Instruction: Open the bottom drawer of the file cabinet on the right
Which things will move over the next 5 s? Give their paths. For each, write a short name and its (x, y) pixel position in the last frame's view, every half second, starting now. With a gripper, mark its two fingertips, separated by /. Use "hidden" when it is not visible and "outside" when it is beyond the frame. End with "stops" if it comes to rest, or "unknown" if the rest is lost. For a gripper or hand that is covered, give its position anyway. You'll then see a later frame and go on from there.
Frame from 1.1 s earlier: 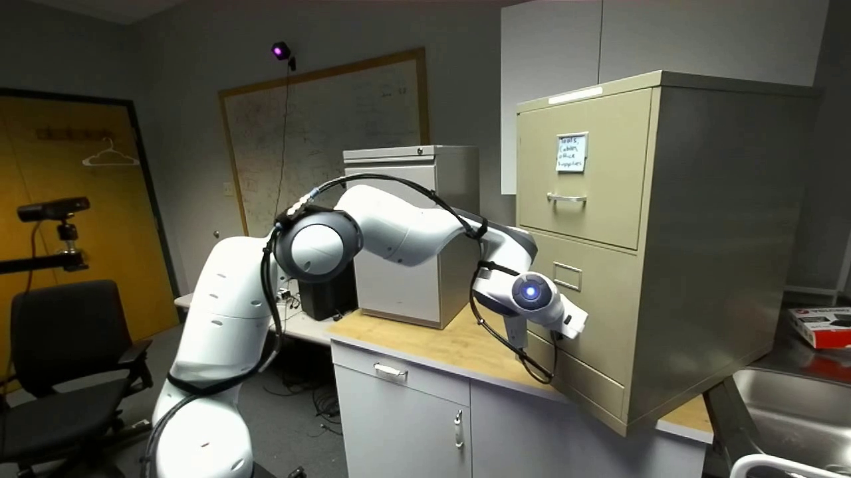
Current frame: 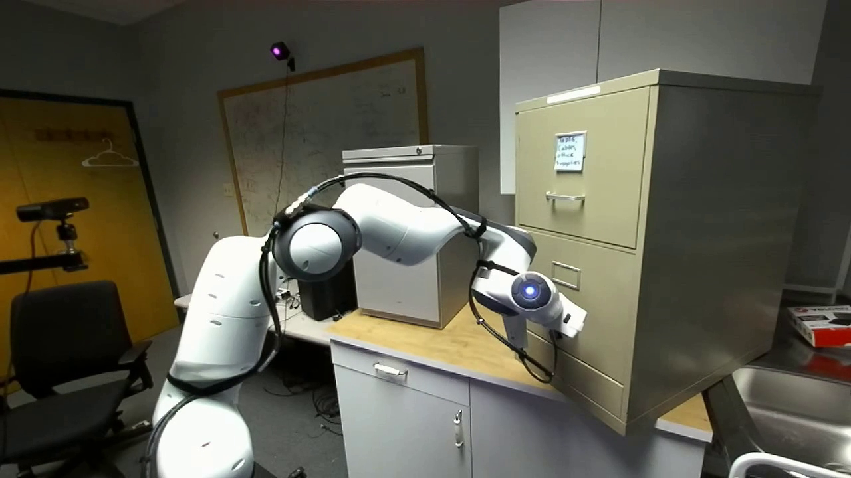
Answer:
beige metal file drawer: (576, 305) (575, 306) (573, 307) (564, 313) (551, 320) (535, 327) (528, 331) (520, 334) stops
gripper: (554, 321)/(553, 318) (554, 321)/(553, 318) (552, 321)/(551, 318) (534, 328)/(533, 325) (505, 339)/(504, 335) (472, 351)/(471, 347) (445, 360)/(444, 356) (447, 359)/(446, 355) (452, 378)/(446, 354) (456, 389)/(445, 353) (460, 388)/(446, 352)

